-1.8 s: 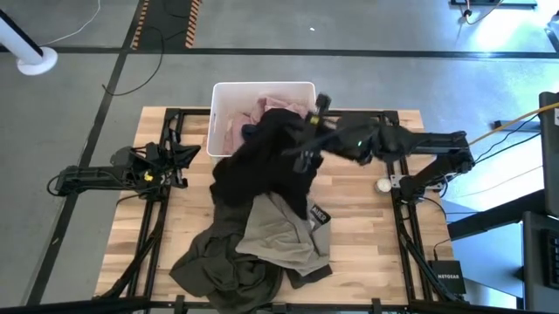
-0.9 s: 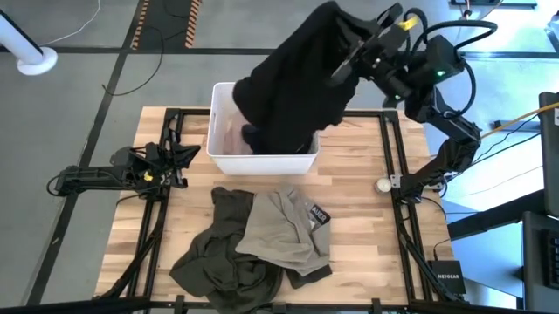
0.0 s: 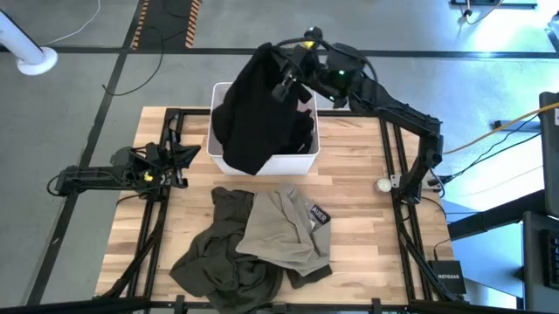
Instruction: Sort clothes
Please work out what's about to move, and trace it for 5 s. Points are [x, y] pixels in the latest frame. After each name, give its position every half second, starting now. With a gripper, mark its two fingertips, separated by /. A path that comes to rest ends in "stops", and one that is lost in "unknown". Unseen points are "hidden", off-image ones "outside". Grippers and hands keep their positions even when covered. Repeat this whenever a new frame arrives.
black garment: [260, 113] [273, 113] [274, 117] stops
robot's right gripper: [269, 47]/[270, 45] [301, 45]/[302, 43] [281, 87]/[282, 86] [277, 116]/[278, 114] [275, 125]/[277, 115] [271, 133]/[273, 119] [288, 201]/[284, 187] [299, 250]/[295, 235] [288, 271]/[284, 255] [287, 263]/[284, 241] [286, 267]/[284, 246]

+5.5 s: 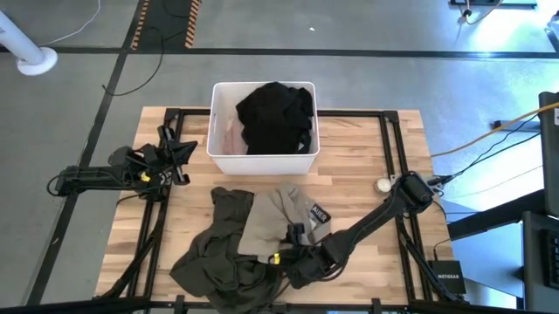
beige garment: [284, 226] [285, 218] [284, 212] [275, 203] [264, 185] [256, 143] [242, 109] [250, 121] [254, 126] stops
robot's right gripper: [283, 260]/[282, 240] [290, 238]/[290, 228] [290, 229]/[290, 227] [283, 216]/[283, 214] [277, 192]/[277, 190] [276, 130]/[277, 128] [263, 90]/[263, 89] [268, 108]/[269, 107] [270, 129]/[270, 128] [271, 134]/[273, 130] [268, 121]/[275, 109]

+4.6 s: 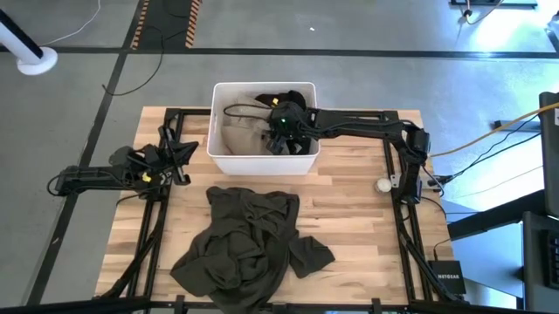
robot's right gripper: [269, 133]/[272, 127] [270, 118]/[277, 105] [267, 155]/[270, 139] [283, 216]/[282, 198] [287, 233]/[286, 217] [302, 231]/[301, 217] [297, 229]/[294, 216] [288, 227]/[283, 216] [278, 227]/[274, 215] [273, 224]/[267, 213] [268, 221]/[263, 209]

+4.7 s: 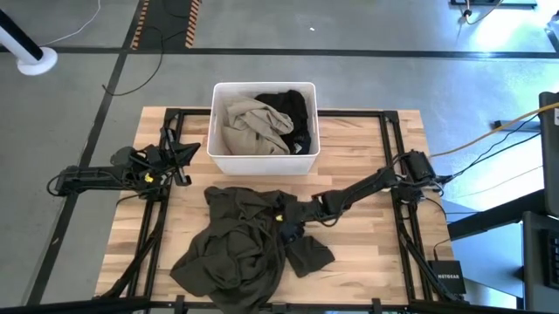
dark gray long-sleeved top: [244, 249] [242, 248] [240, 248] [240, 244] [248, 227] [266, 200] [289, 139] [287, 132] [276, 142] [266, 151] [266, 157]
robot's right gripper: [272, 223]/[265, 212] [270, 222]/[265, 211] [265, 218]/[265, 217] [256, 211]/[256, 210] [257, 190]/[257, 189] [273, 155]/[273, 153] [317, 70]/[318, 68] [298, 22]/[299, 21] [259, 56]/[259, 54] [255, 108]/[255, 107] [254, 132]/[254, 131]

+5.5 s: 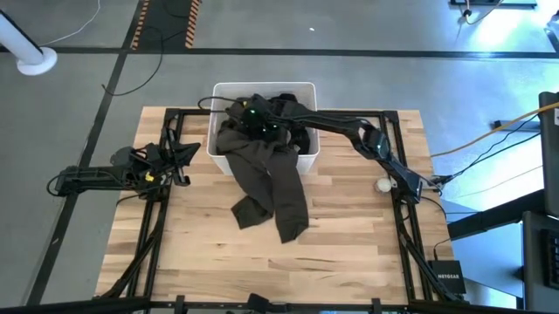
robot's left gripper: [199, 145]/[199, 145] [200, 145]/[200, 145] [201, 145]/[201, 145] [201, 146]/[201, 146] [198, 147]/[198, 147] [218, 140]/[220, 147] [240, 130]/[244, 144] [255, 141]/[256, 144] [254, 136]/[255, 137] [255, 140]/[255, 141] [252, 152]/[252, 153]
robot's right gripper: [247, 139]/[249, 136] [245, 124]/[250, 116] [262, 109]/[269, 98] [264, 91]/[273, 81] [249, 109]/[256, 99] [246, 115]/[253, 104] [242, 127]/[249, 116] [242, 124]/[249, 112] [240, 108]/[248, 97] [227, 103]/[233, 91] [217, 100]/[222, 85]

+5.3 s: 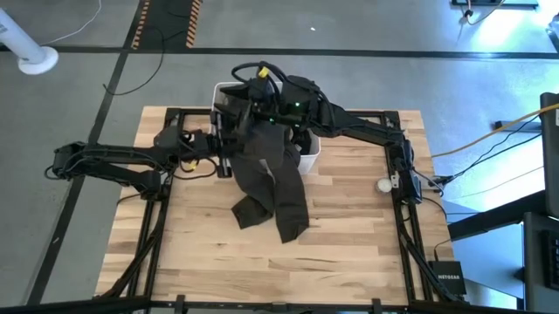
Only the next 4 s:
robot's left gripper: [253, 139]/[253, 140] [253, 137]/[253, 138] [254, 137]/[254, 138] [257, 149]/[257, 150] [250, 171]/[250, 171] [254, 166]/[254, 167] [256, 154]/[255, 156] [254, 134]/[253, 145] [239, 129]/[242, 144]
robot's right gripper: [216, 105]/[221, 89] [227, 127]/[234, 117] [225, 119]/[233, 116] [230, 102]/[240, 95] [246, 89]/[258, 77] [239, 97]/[251, 86] [254, 100]/[265, 87] [271, 90]/[284, 77] [286, 86]/[302, 74]

